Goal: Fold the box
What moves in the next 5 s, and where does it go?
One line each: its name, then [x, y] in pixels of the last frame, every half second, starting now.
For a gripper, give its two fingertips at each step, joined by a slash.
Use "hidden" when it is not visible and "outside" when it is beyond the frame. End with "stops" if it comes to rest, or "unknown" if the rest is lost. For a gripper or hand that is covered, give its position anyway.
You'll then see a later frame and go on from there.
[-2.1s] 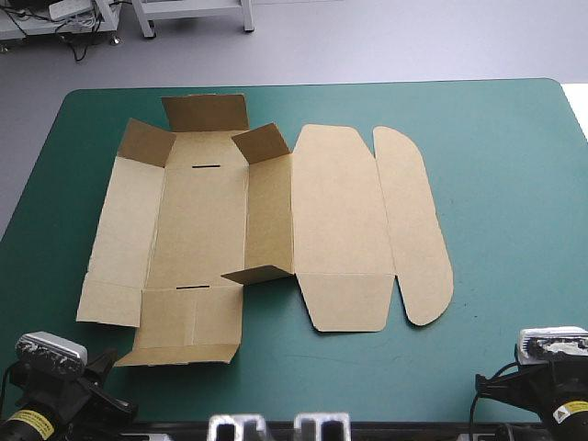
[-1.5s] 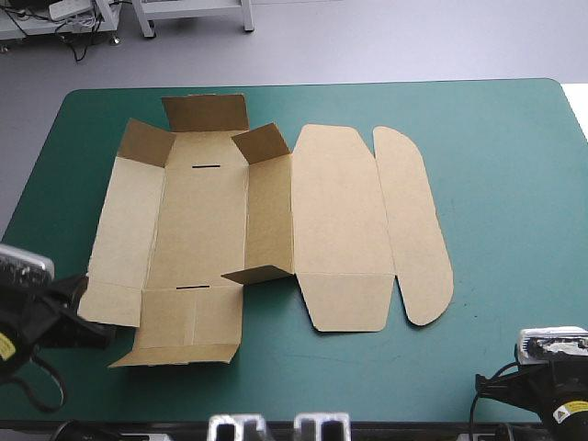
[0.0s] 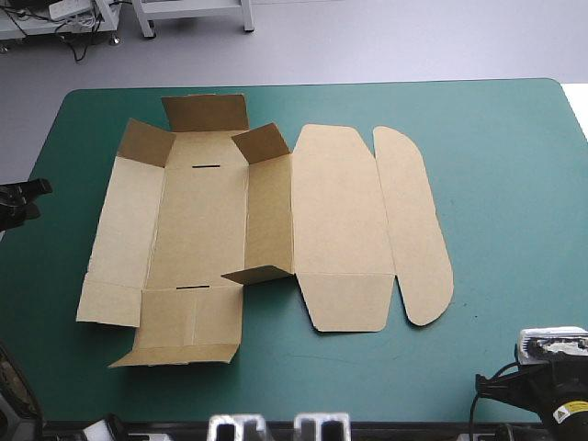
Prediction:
brown cardboard box: [260, 230] [260, 230] [260, 230] [262, 230] [270, 241] [311, 260] [338, 276] [333, 294] [336, 306] [339, 311] [339, 313]
left gripper: [50, 186]/[39, 213] [89, 213]/[78, 229] [129, 240]/[117, 245] [143, 253]/[131, 254] [147, 242]/[141, 242] [190, 206]/[185, 204] [236, 182]/[233, 175] [261, 184]/[259, 176] [275, 198]/[274, 190] [284, 202]/[283, 195] [289, 201]/[288, 194]
right gripper: [506, 381]/[558, 379] [506, 381]/[558, 379] [506, 381]/[558, 379] [506, 381]/[558, 379] [506, 381]/[558, 379] [506, 381]/[558, 379] [507, 380]/[558, 378] [514, 370]/[556, 362] [520, 283]/[543, 264] [495, 213]/[504, 199] [468, 215]/[473, 205]

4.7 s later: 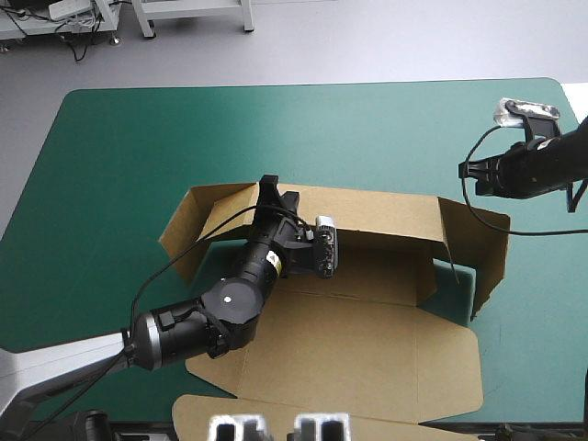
brown cardboard box: [341, 312] [337, 313] [333, 314] [333, 313] [334, 313] [333, 311] [336, 306] [340, 302] stops
left gripper: [288, 201]/[287, 194] [290, 201]/[289, 194] [292, 201]/[290, 194] [293, 200]/[291, 193] [295, 199]/[293, 192] [296, 199]/[294, 191] [298, 198]/[296, 190] [300, 196]/[299, 188] [300, 201]/[299, 184] [308, 214]/[305, 182] [320, 226]/[314, 181]
right gripper: [476, 189]/[481, 181] [461, 238]/[466, 227] [446, 286]/[452, 273] [448, 280]/[451, 273] [447, 274]/[451, 268] [429, 266]/[444, 263] [424, 248]/[442, 247] [426, 236]/[443, 236] [425, 232]/[441, 232] [421, 231]/[437, 232] [420, 229]/[435, 230]

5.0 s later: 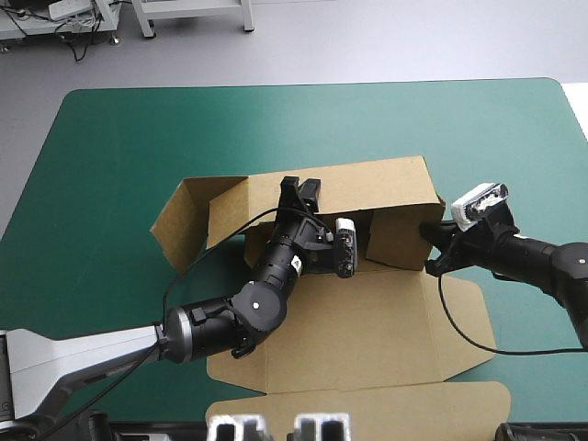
brown cardboard box: [336, 300] [343, 297] [335, 293] [339, 297] [347, 304] stops
left gripper: [320, 226]/[314, 181] [364, 230]/[361, 185] [247, 154]/[210, 123] [141, 147]/[104, 130] [101, 169]/[78, 158] [105, 172]/[86, 163] [113, 172]/[98, 166] [115, 177]/[105, 172] [107, 187]/[102, 183] [105, 191]/[102, 188] [106, 192]/[103, 188]
right gripper: [420, 229]/[435, 230] [427, 223]/[441, 224] [430, 233]/[442, 232] [438, 238]/[449, 236] [435, 221]/[446, 219] [434, 200]/[446, 198] [440, 183]/[456, 181] [445, 181]/[464, 180] [449, 201]/[470, 203] [438, 214]/[461, 216] [417, 221]/[439, 221]

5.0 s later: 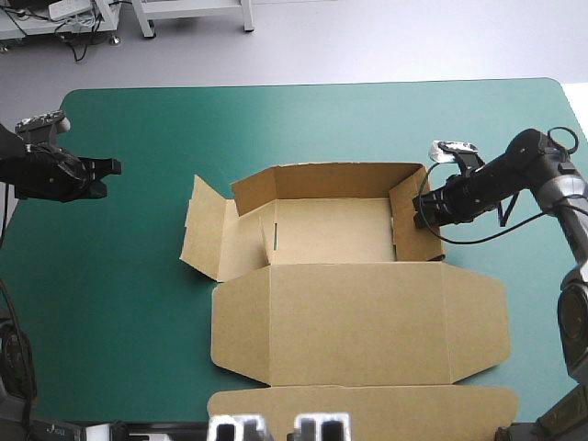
brown cardboard box: [350, 308] [339, 298] [322, 275] [318, 237] [324, 221] [321, 215] [313, 210] [306, 205] [312, 205] [300, 208] [282, 213]
left gripper: [106, 192]/[103, 188] [109, 187]/[106, 183] [124, 159]/[122, 154] [146, 135]/[145, 130] [165, 125]/[164, 120] [178, 125]/[177, 120] [191, 127]/[190, 121] [204, 129]/[203, 123] [224, 137]/[223, 129] [218, 140]/[217, 133] [201, 141]/[200, 135]
right gripper: [416, 222]/[438, 221] [413, 217]/[427, 215] [410, 190]/[424, 189] [414, 153]/[426, 153] [417, 138]/[429, 137] [407, 132]/[419, 131] [393, 127]/[405, 127] [381, 122]/[392, 122] [383, 123]/[394, 123] [369, 129]/[381, 129] [349, 139]/[361, 138]

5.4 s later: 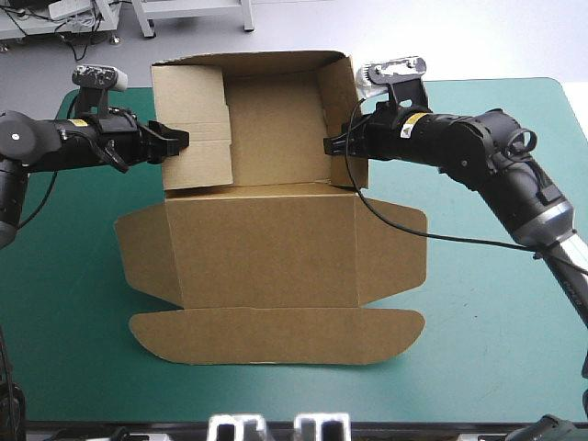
brown cardboard box: [268, 216] [263, 233] [291, 277] [308, 304] [311, 311] [311, 311] [313, 309] [319, 305] stops
left gripper: [188, 142]/[187, 136] [176, 153]/[171, 148] [215, 179]/[202, 175] [231, 216]/[219, 213] [234, 225]/[223, 222] [236, 226]/[224, 224] [243, 235]/[218, 232] [249, 234]/[216, 231] [251, 192]/[219, 189] [209, 145]/[180, 131] [99, 231]/[82, 263]
right gripper: [334, 145]/[346, 144] [331, 157]/[343, 157] [365, 180]/[377, 180] [377, 207]/[388, 206] [378, 219]/[388, 218] [376, 223]/[389, 221] [366, 221]/[393, 218] [363, 208]/[395, 202] [367, 188]/[399, 179] [374, 171]/[406, 164] [379, 189]/[407, 183]

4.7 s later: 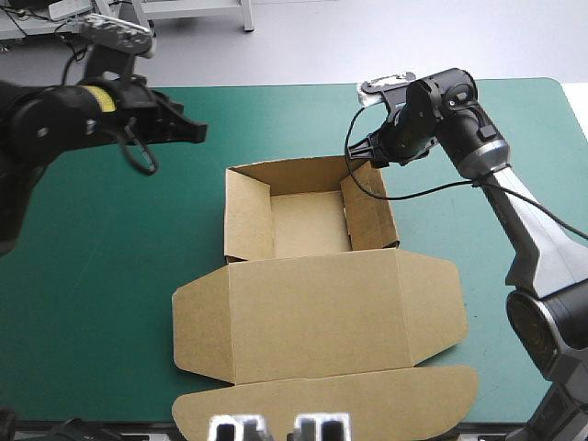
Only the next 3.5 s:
brown cardboard box: [318, 305] [318, 305] [318, 304] [446, 267] [496, 261] [501, 263] stops
left gripper: [188, 130]/[161, 112] [61, 278]/[49, 332] [67, 361]/[79, 416] [89, 363]/[107, 418] [94, 363]/[113, 417] [88, 361]/[109, 414] [80, 356]/[105, 409] [96, 355]/[117, 413]
right gripper: [377, 166]/[408, 161] [379, 199]/[406, 193] [380, 211]/[391, 208] [523, 181]/[534, 180] [580, 201]/[584, 204] outside [511, 310]/[552, 299] [509, 336]/[555, 332]

